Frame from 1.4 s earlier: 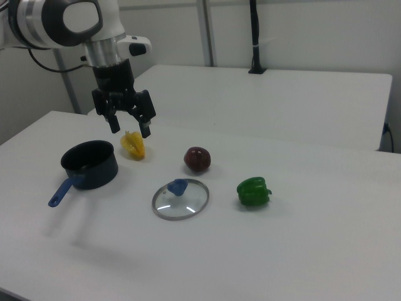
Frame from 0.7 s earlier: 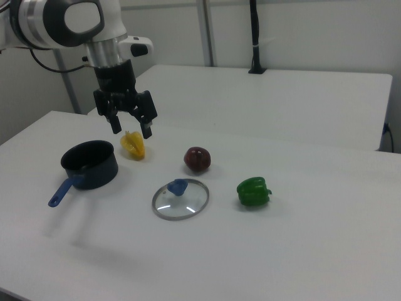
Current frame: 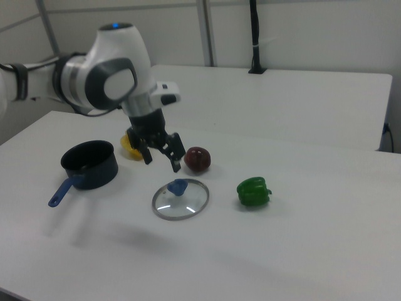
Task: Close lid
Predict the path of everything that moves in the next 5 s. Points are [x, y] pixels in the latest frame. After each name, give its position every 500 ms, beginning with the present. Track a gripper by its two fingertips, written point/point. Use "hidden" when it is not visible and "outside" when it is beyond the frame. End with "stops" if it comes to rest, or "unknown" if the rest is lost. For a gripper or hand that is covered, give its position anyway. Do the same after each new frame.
glass lid with blue knob: [180, 199] [180, 199] [180, 199] [180, 199] [180, 199] [181, 199] [181, 198] [170, 184] [152, 163] [135, 144] [119, 146]
gripper: [178, 169]/[152, 162] [193, 184]/[170, 174] [183, 190]/[163, 178] [187, 191]/[168, 181] [190, 191]/[173, 183] [188, 192]/[173, 184] [186, 194]/[174, 188] [187, 191]/[174, 184] [179, 165]/[167, 160] [136, 137]/[123, 133] [99, 134]/[86, 132]

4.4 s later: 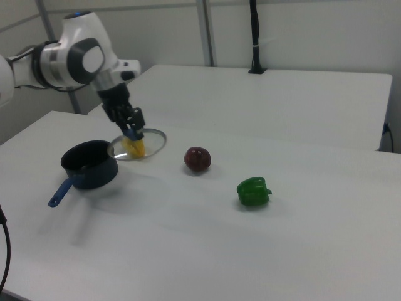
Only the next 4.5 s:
glass lid with blue knob: [137, 144] [121, 146] [105, 148] [88, 150] [86, 151] stops
gripper: [141, 138]/[129, 134] [102, 135]/[89, 133] [89, 141]/[75, 140] [93, 144]/[79, 143] [90, 145]/[77, 144] [90, 146]/[77, 144] [91, 147]/[77, 146] [93, 148]/[72, 146] [105, 127]/[84, 124] [141, 121]/[118, 119]

